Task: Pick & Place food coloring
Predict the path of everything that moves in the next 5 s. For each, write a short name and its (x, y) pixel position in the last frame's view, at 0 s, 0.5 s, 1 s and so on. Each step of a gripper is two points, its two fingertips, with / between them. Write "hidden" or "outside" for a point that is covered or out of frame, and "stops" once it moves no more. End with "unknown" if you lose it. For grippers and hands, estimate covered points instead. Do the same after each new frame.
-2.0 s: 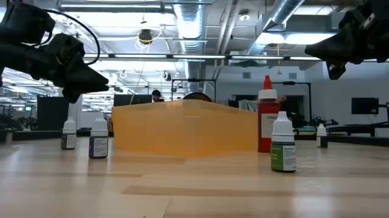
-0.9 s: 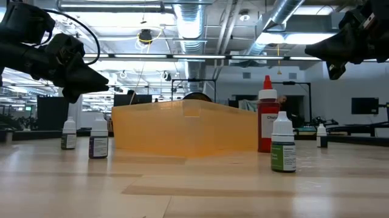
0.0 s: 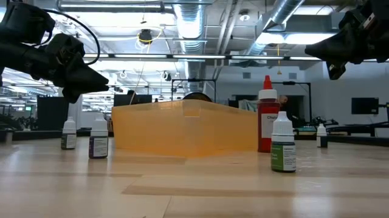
robot's right gripper: (306, 50)/(306, 50) (306, 50)/(306, 50) (306, 51)/(306, 51) (305, 51)/(305, 51) (301, 41)/(301, 41) (301, 41)/(301, 41) (293, 33)/(293, 35) (287, 61)/(289, 61) (281, 92)/(280, 91) (272, 111)/(271, 111) (269, 113)/(268, 112)

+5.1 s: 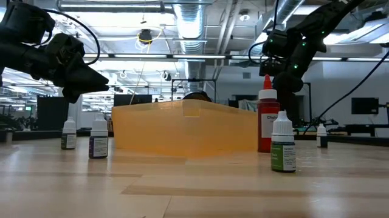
red food coloring bottle: hidden hidden hidden hidden hidden (217, 37) (203, 79) (199, 110) hidden hidden hidden
robot's right gripper: (268, 113)/(268, 112) (268, 112)/(268, 112) (260, 101)/(260, 101) (236, 46)/(235, 48) (231, 7)/(228, 11) (216, 21)/(216, 25) (200, 64)/(201, 66) (197, 101)/(198, 101) (194, 99)/(195, 99) (197, 101)/(198, 101) (196, 106)/(198, 105)

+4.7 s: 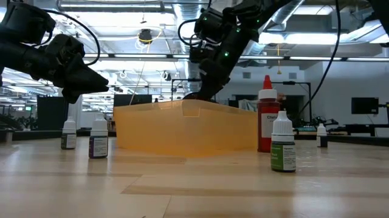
robot's left gripper: (108, 89)/(108, 83) (108, 89)/(108, 83) (108, 89)/(108, 83) (108, 89)/(108, 84) (108, 89)/(108, 83) (114, 66)/(113, 59) (120, 34)/(119, 26) (155, 45)/(156, 38) (161, 76)/(165, 73) (157, 94)/(161, 93) (158, 94)/(163, 92)
robot's right gripper: (197, 104)/(198, 103) (196, 106)/(198, 105) (203, 94)/(204, 94) (223, 51)/(222, 54) (235, 47)/(234, 53) (263, 34)/(261, 43) (292, 22)/(288, 34) (316, 16)/(309, 30) (314, 29)/(308, 43) stops

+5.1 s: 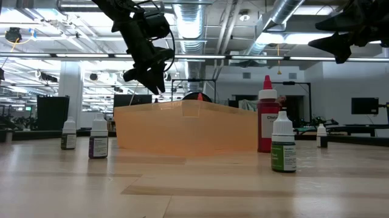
robot's left gripper: (158, 94)/(163, 92) (153, 97)/(159, 94) (155, 101)/(163, 98) (156, 109)/(164, 107) (156, 106)/(164, 104) (152, 106)/(161, 105) (150, 111)/(159, 110) (155, 115)/(164, 114) stops

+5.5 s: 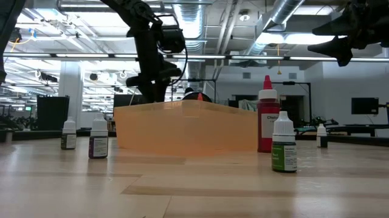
black food coloring bottle: hidden hidden (163, 58) (169, 47) (181, 34) (212, 8) hidden (198, 30) (203, 55) (213, 96) (215, 116)
robot's left gripper: (155, 108)/(161, 108) (162, 86)/(165, 85) (163, 52)/(163, 48) (163, 34)/(160, 28) (176, 31)/(179, 24) outside outside (191, 18)/(196, 10) (195, 46)/(201, 40) (209, 82)/(216, 80) (213, 96)/(219, 95)

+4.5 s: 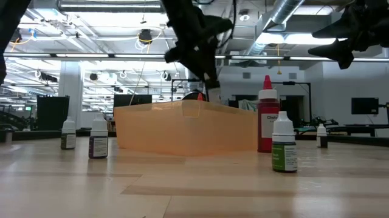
black food coloring bottle: (213, 96) (215, 116) hidden hidden hidden (215, 122) stops
robot's left gripper: (209, 82)/(216, 80) (213, 96)/(219, 95) (212, 104)/(219, 103) (211, 104)/(217, 104) (210, 104)/(218, 104) (207, 91)/(216, 88) (193, 58)/(200, 55) (182, 73)/(190, 68) (139, 48)/(143, 36) (97, 18)/outside outside
robot's right gripper: (312, 38)/(308, 51) (312, 38)/(308, 51) (312, 38)/(308, 51) (312, 38)/(308, 51) (312, 38)/(308, 51) (312, 38)/(308, 51) (312, 38)/(308, 51) (312, 38)/(308, 51) (314, 19)/(307, 35) (300, 11)/(290, 30) (298, 5)/(286, 26)

